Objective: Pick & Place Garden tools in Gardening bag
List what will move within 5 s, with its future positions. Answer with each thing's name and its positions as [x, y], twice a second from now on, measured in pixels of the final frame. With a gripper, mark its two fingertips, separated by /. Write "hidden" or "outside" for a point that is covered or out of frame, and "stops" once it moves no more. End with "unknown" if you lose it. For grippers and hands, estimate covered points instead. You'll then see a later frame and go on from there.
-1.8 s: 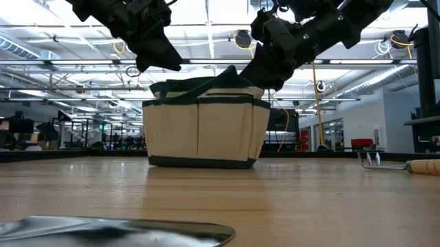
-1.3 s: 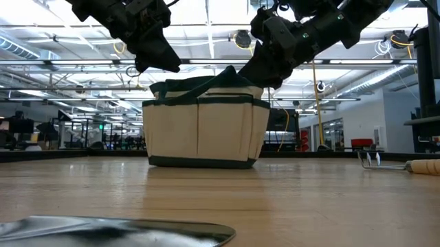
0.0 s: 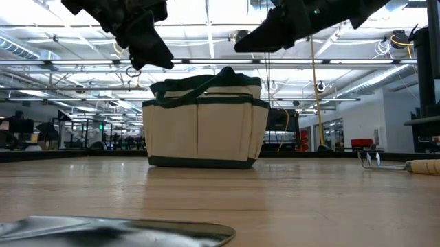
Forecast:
robot's left gripper: [173, 66]/[172, 58] [163, 59]/[161, 50] stops
robot's right gripper: [238, 48]/[237, 50] [241, 48]/[240, 51] [248, 60]/[247, 65] [278, 78]/[277, 84] [357, 123]/[354, 127] [380, 144]/[375, 146] [381, 157]/[375, 158] [373, 158]/[370, 159] [367, 156]/[367, 157] [367, 156]/[365, 157] [362, 155]/[357, 156]

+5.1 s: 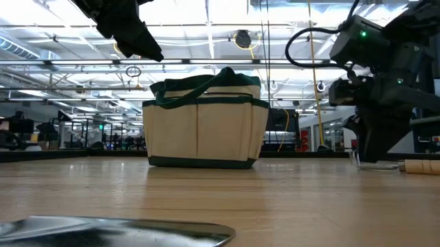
hand rake with wooden handle: [406, 165] [402, 165] [402, 165] [400, 165] [397, 165] [397, 165] [397, 165] [396, 164] [386, 158] [364, 144] [336, 114]
robot's left gripper: [163, 58]/[160, 51] [163, 58]/[160, 51] [163, 58]/[160, 51] [163, 58]/[160, 51] [163, 58]/[160, 51] [166, 54]/[164, 46] [168, 55]/[167, 48] [168, 55]/[166, 48] [169, 54]/[167, 47] stops
robot's right gripper: [366, 162]/[362, 162] [350, 156]/[345, 156] [344, 152]/[338, 152] [343, 152]/[336, 153] [336, 147]/[331, 149] [352, 131]/[347, 135] [402, 147]/[389, 154] [424, 168]/[409, 169] [425, 183]/[419, 182] [368, 149]/[363, 149] [330, 109]/[326, 109]

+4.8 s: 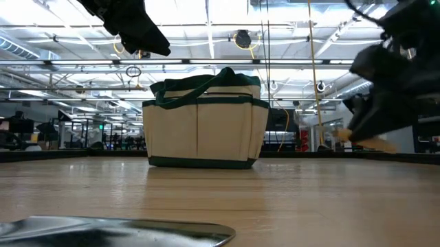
hand rake with wooden handle: [350, 135] [316, 83] [285, 68] [256, 64] [232, 61] [232, 63] [232, 64] [232, 65] [232, 66] stops
robot's left gripper: [170, 52]/[169, 45] [170, 52]/[169, 45] [174, 48]/[173, 40] [188, 45]/[189, 39] [198, 26]/[197, 17] [210, 33]/[209, 24] [223, 57]/[222, 51] [215, 59]/[214, 53] [221, 71]/[221, 66] [221, 70]/[221, 69] [217, 73]/[217, 72]
robot's right gripper: [349, 136]/[345, 136] [315, 86]/[312, 87] [287, 56]/[285, 55] [251, 62]/[250, 57] [235, 62]/[234, 56] [235, 61]/[234, 56] [241, 70]/[240, 65] stops

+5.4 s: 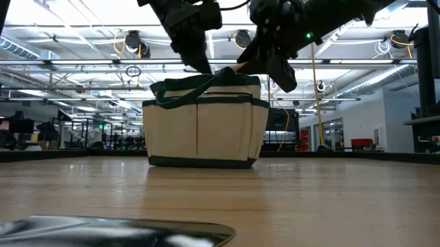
hand rake with wooden handle: [229, 70] [210, 85] [199, 98] [199, 114] [199, 130] [199, 137] hidden hidden hidden hidden hidden
robot's left gripper: [207, 78]/[207, 78] [188, 88]/[188, 88] [186, 89]/[186, 89] [188, 104]/[188, 104] [192, 118]/[191, 117] [192, 119]/[191, 119] [193, 118]/[191, 119] [193, 117]/[191, 118] [202, 89]/[200, 88] [169, 46]/[165, 42] [144, 10]/[135, 1]
robot's right gripper: [240, 71]/[240, 62] [247, 64]/[246, 54] [268, 70]/[267, 62] [292, 67]/[292, 65] [294, 63]/[293, 61] [293, 59]/[292, 57] [292, 57]/[292, 54] [292, 57]/[292, 54] [292, 57]/[292, 54] [293, 60]/[292, 57] [291, 54]/[290, 49]

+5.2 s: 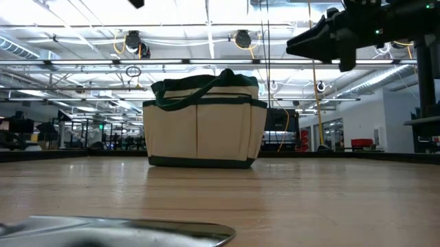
trowel with wooden handle: [103, 233] [103, 233] [103, 233] [103, 233] [103, 233] [102, 232] [99, 229] [78, 229] [28, 235] [19, 235] [19, 235]
robot's left gripper: [140, 4]/outside [117, 11]/outside [68, 18]/outside outside outside outside outside outside outside [37, 127]/outside [4, 136]/outside
robot's right gripper: [287, 49]/[288, 44] [278, 18]/[279, 12] [276, 25]/[278, 18] [276, 27]/[278, 19] [275, 32]/[277, 24] stops

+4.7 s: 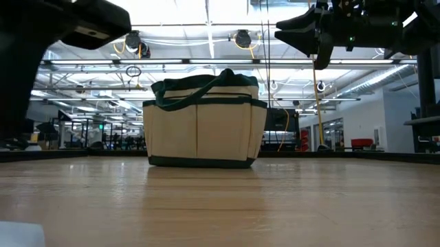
trowel with wooden handle: [19, 235] [19, 235] [56, 225] [105, 211] [184, 190] [199, 172] [195, 114] [191, 58] [194, 44] [194, 64] [196, 87]
robot's left gripper: [8, 132]/outside [3, 140]/outside outside [38, 205]/outside [104, 195]/[84, 203] [128, 186]/[114, 193] [165, 110]/[159, 112] [165, 63]/[161, 64] [172, 44]/[169, 48] [178, 63]/[175, 67] [183, 85]/[177, 89]
robot's right gripper: [275, 33]/[277, 26] [275, 33]/[277, 26] [275, 33]/[277, 26] [275, 33]/[277, 26] [275, 33]/[277, 26] [275, 33]/[277, 26] [275, 34]/[276, 27] [275, 40]/[276, 33] [275, 39]/[276, 33] stops

